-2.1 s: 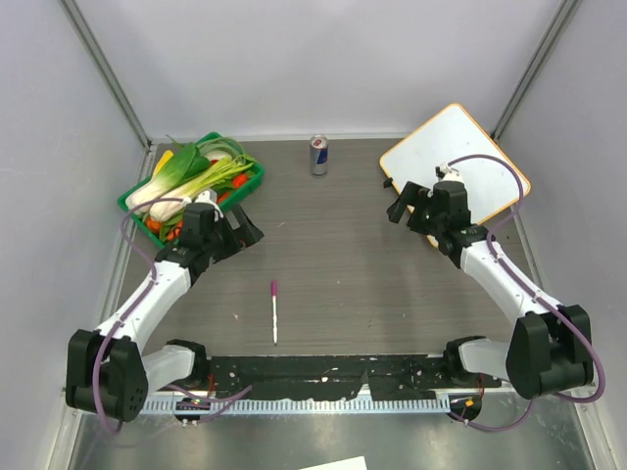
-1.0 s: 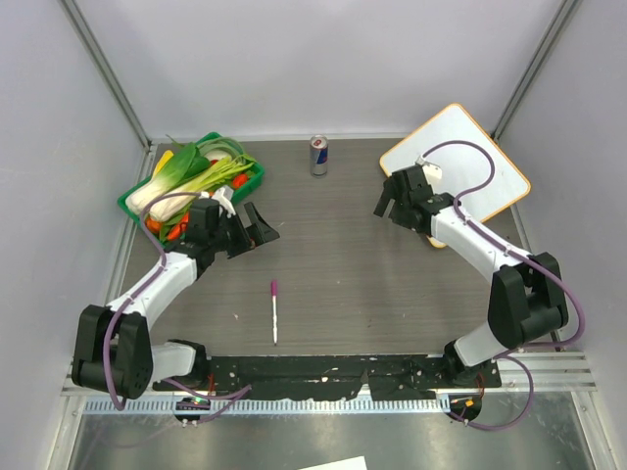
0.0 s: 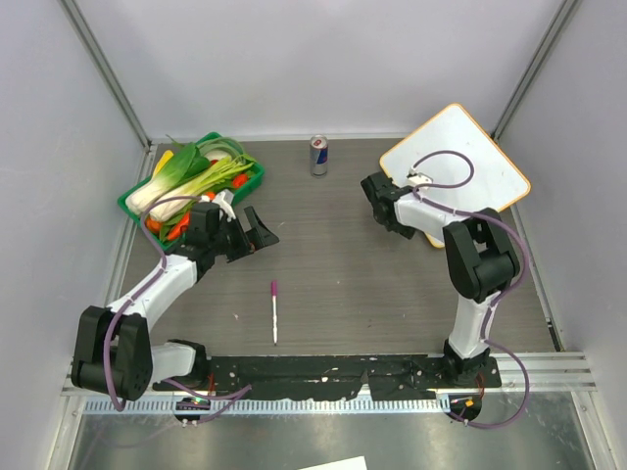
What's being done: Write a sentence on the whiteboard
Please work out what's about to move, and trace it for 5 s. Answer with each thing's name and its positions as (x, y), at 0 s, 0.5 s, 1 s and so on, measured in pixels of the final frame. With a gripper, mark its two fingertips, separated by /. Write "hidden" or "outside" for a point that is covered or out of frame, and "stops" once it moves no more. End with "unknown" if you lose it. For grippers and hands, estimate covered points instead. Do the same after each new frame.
orange-framed whiteboard: (451, 174) (452, 174) (451, 172) (444, 174) (421, 188) (380, 206) (341, 217) (319, 211) stops
robot's left gripper: (252, 249)/(276, 238) (253, 250)/(277, 239) (254, 253)/(278, 241) (254, 250)/(277, 239) (252, 248)/(275, 237) (249, 245)/(272, 235) (247, 249)/(271, 237) (245, 255)/(269, 242) (246, 270)/(270, 256) (247, 299)/(275, 289) (261, 322)/(283, 318)
robot's right gripper: (392, 218)/(412, 231) (407, 221)/(422, 232) (419, 222)/(422, 225) (418, 234)/(422, 237) (405, 255)/(410, 258) (380, 275)/(385, 277) (363, 283)/(368, 283) (347, 271)/(352, 270) (347, 267)/(352, 267) (337, 255)/(368, 250) (347, 251)/(379, 247)

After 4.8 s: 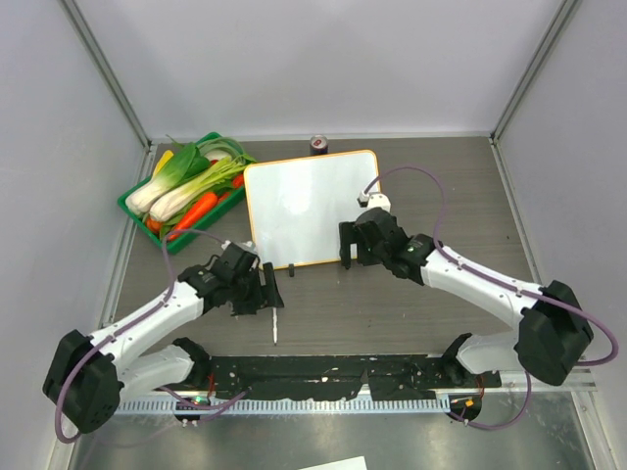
white marker with magenta cap: (274, 312) (274, 312) (281, 311) (295, 283) (309, 248) (326, 214) (336, 210) (335, 220) (332, 224) (331, 224) (336, 217)
robot's left gripper: (256, 310)/(282, 303) (262, 329)/(281, 327) (281, 330)/(282, 330) (285, 315)/(286, 315) (307, 270)/(308, 270) (319, 221)/(320, 221) (326, 233)/(326, 233) (323, 244)/(324, 244) (320, 247)/(321, 247) (319, 248)/(320, 249) (317, 238)/(327, 241)
robot's right gripper: (342, 253)/(374, 248) (349, 248)/(381, 247) (350, 246)/(382, 246) (339, 239)/(367, 239) (332, 232)/(352, 231) (335, 225)/(346, 225) (332, 220)/(339, 216) (324, 235)/(327, 231) (324, 233)/(324, 232) (322, 234)/(322, 233) (327, 222)/(328, 221)

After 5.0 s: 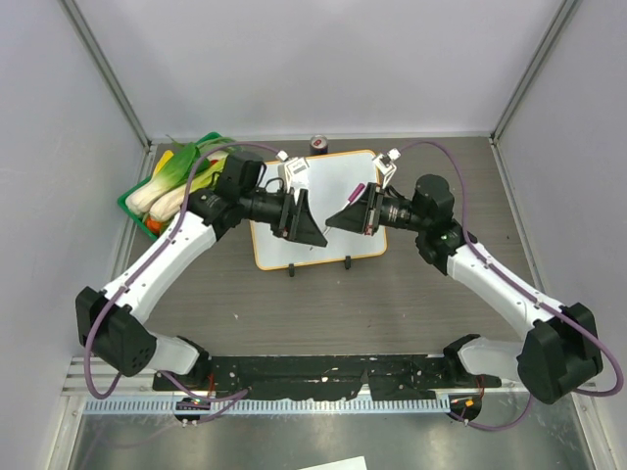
white marker with magenta cap: (336, 217) (337, 216) (337, 216) (337, 216) (335, 220) (343, 220) (351, 219) (358, 217) (363, 214) stops
robot's left gripper: (316, 238)/(327, 241) (325, 237)/(326, 237) (325, 240)/(325, 240) (326, 241)/(326, 241) (320, 240)/(326, 243) (298, 259)/(314, 262) (289, 247)/(310, 250) (285, 277)/(308, 277) (283, 276)/(300, 276) (290, 270)/(293, 270) (299, 280)/(302, 280)
robot's right gripper: (327, 222)/(328, 222) (329, 218)/(331, 218) (324, 226)/(328, 224) (324, 226)/(324, 226) (322, 230)/(323, 230) (330, 229)/(332, 229) (336, 228)/(339, 228) (346, 224)/(349, 224) (353, 220)/(355, 221) stops

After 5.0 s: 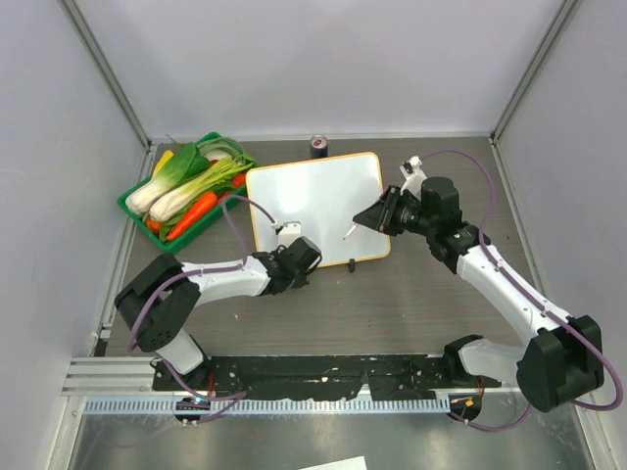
orange-framed whiteboard: (318, 212) (345, 240) (350, 244) stops
white marker with magenta cap: (366, 213) (376, 214) (379, 218) (381, 216) (382, 212) (383, 209) (383, 207) (382, 203) (382, 199) (385, 199) (387, 199)
robot's left gripper: (296, 277)/(299, 277) (316, 304)/(319, 304) (322, 311)/(326, 311) (313, 320)/(341, 324) (324, 281)/(355, 293) (283, 218)/(312, 216) (243, 232)/(265, 220) (212, 233)/(241, 223) (178, 259)/(210, 248) (189, 242)/(221, 236) (193, 229)/(226, 226)
robot's right gripper: (356, 219)/(358, 219) (363, 222)/(365, 222) (366, 226)/(369, 226) (368, 226)/(371, 226) (369, 220)/(371, 220) (369, 216)/(372, 216) (369, 218)/(372, 219) (368, 214)/(371, 214) (369, 206)/(372, 206) (373, 207)/(376, 207) (374, 206)/(378, 207)

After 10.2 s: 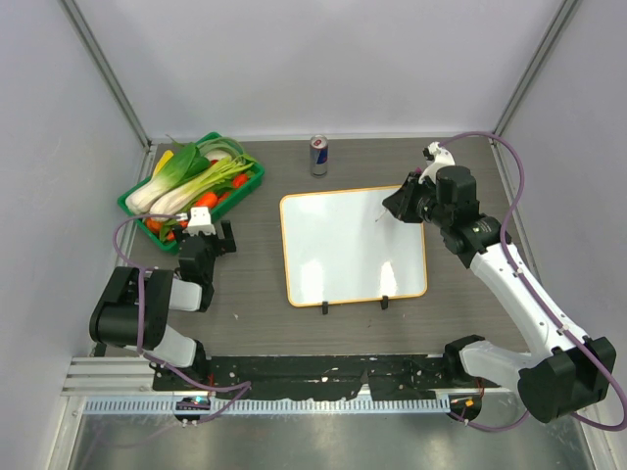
white marker with magenta cap: (399, 194) (399, 195) (400, 196) (399, 196) (397, 197) (394, 198) (396, 195) (399, 193) (401, 194) (389, 193) (357, 200)
robot's left gripper: (194, 230)/(227, 227) (194, 230)/(227, 227) (194, 230)/(227, 227) (194, 230)/(227, 227) (194, 230)/(227, 227) (195, 230)/(227, 227) (193, 231)/(225, 227) (174, 194)/(206, 176) (205, 205)/(234, 191) (220, 203)/(247, 191) (242, 211)/(265, 202)
robot's right gripper: (386, 202)/(390, 202) (387, 203)/(390, 203) (388, 204)/(391, 204) (387, 204)/(391, 204) (384, 206)/(388, 206) (382, 206)/(386, 207) (383, 204)/(386, 204) (387, 200)/(390, 201) (389, 201)/(392, 201) (377, 202)/(380, 202) (345, 207)/(348, 206)

